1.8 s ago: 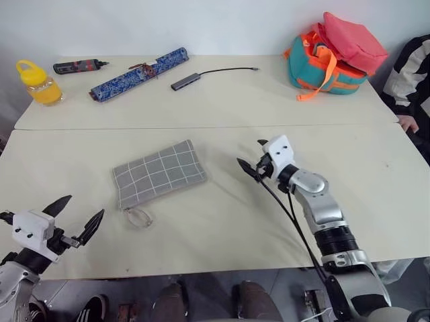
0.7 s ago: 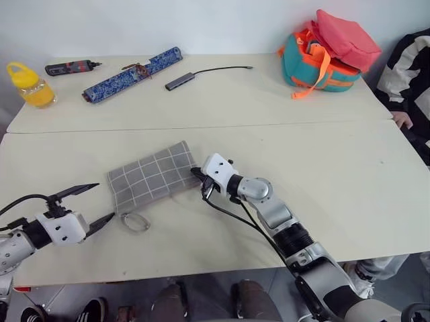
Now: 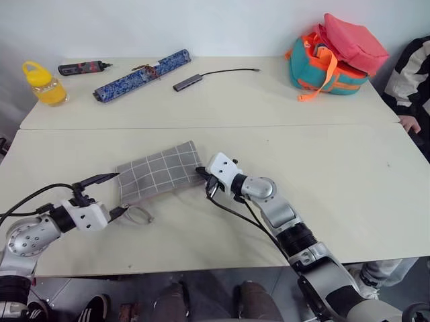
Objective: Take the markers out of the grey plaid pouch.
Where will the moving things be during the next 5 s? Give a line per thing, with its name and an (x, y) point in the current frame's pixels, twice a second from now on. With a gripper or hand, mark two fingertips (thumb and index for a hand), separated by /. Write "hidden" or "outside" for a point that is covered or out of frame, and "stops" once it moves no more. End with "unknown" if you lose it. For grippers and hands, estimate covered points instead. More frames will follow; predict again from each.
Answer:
grey plaid pouch: (161, 173) (162, 170) (172, 168) (181, 166) (186, 160) (186, 154) (190, 158) (189, 165) (188, 168) (194, 168) (200, 166)
left gripper: (120, 173)/(129, 207) (133, 187)/(129, 199) (142, 185)/(138, 195) (148, 177)/(144, 187) (145, 170)/(150, 183) (143, 159)/(153, 174) (144, 158)/(154, 173) (150, 163)/(157, 179) (153, 169)/(158, 180) (163, 173)/(165, 180) (181, 177)/(177, 187)
right gripper: (195, 169)/(203, 175) (196, 169)/(203, 175) (199, 159)/(201, 180) (201, 158)/(203, 178) (207, 155)/(210, 165) (211, 153)/(212, 159) (214, 155)/(215, 161) (212, 159)/(214, 165) (210, 160)/(210, 169) (210, 169)/(207, 186) (206, 193)/(202, 217)
bystander's hand: (406, 132)/(419, 131) (406, 131)/(420, 130) (401, 128)/(415, 127) (396, 125)/(409, 124) (394, 125)/(408, 123) (394, 125)/(408, 123) (394, 125)/(408, 123) (394, 125)/(408, 123) (395, 125)/(408, 123) (399, 127)/(412, 125) (402, 129)/(416, 127)

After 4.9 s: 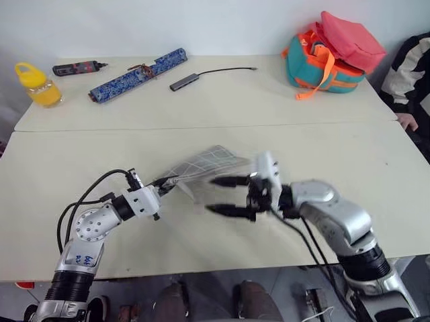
grey plaid pouch: (202, 167) (201, 170) (203, 176) (195, 178) (195, 178) (199, 176) (205, 176) (210, 175) (215, 176) (221, 175) (226, 170)
left gripper: (177, 176)/(176, 184) (182, 179)/(177, 189) (183, 181)/(178, 192) (164, 184)/(163, 192) (158, 184)/(160, 191) (162, 183)/(165, 191) (169, 182)/(172, 190) (175, 180)/(178, 188) (181, 181)/(183, 190) (186, 182)/(187, 191) (190, 180)/(194, 187)
right gripper: (209, 181)/(204, 207) (206, 191)/(204, 207) (206, 188)/(208, 194) (235, 174)/(233, 181) (246, 165)/(242, 178) (238, 155)/(236, 165) (217, 166)/(216, 173) (196, 177)/(196, 181) (203, 173)/(205, 186) (207, 173)/(211, 188) (207, 173)/(209, 181)

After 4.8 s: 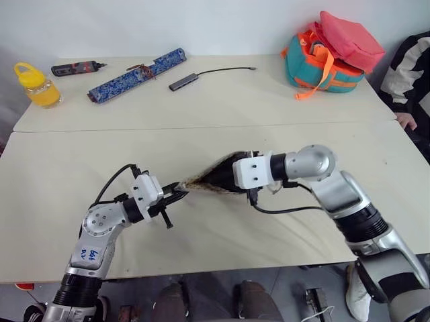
grey plaid pouch: (226, 174) (226, 165) (227, 167) (229, 167) (226, 163) (198, 155) (191, 153) (193, 152) (200, 156) (213, 162) (225, 168)
green marker: hidden hidden hidden hidden (230, 163) (228, 138) (260, 134) (275, 153) hidden hidden hidden
left gripper: (186, 182)/(189, 192) (197, 176)/(202, 180) (198, 177)/(203, 182) (198, 177)/(203, 182) (195, 174)/(200, 178) (172, 165)/(177, 168) (168, 164)/(172, 166) (169, 165)/(174, 167) (177, 168)/(182, 171) (190, 172)/(195, 175) (203, 177)/(208, 180)
right gripper: (202, 178)/(207, 184) (214, 167)/(212, 176) (211, 171)/(209, 178) (208, 173)/(208, 178) (215, 165)/(216, 171) (220, 133)/(220, 144) (255, 129)/(254, 138) (274, 143)/(272, 156) (267, 147)/(263, 163) (247, 156)/(246, 168) (228, 166)/(229, 172)

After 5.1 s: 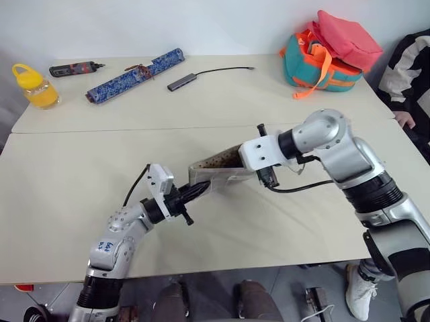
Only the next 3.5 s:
grey plaid pouch: (228, 169) (224, 170) (223, 172) (220, 169) (205, 159) (184, 158) (163, 156) (151, 158)
black marker with red cap: hidden hidden hidden hidden (221, 157) (232, 162) (243, 167) (250, 170)
left gripper: (206, 178)/(211, 181) (203, 178)/(208, 181) (202, 180)/(207, 183) (198, 180)/(202, 184) (185, 169)/(191, 173) (164, 164)/(176, 176) (142, 159)/(161, 179) (134, 161)/(157, 184)
right gripper: (224, 168)/(226, 172) (213, 173)/(216, 182) (208, 175)/(211, 183) (210, 172)/(211, 178) (227, 152)/(225, 162) (234, 152)/(231, 170) (242, 152)/(236, 178) (243, 147)/(235, 176)

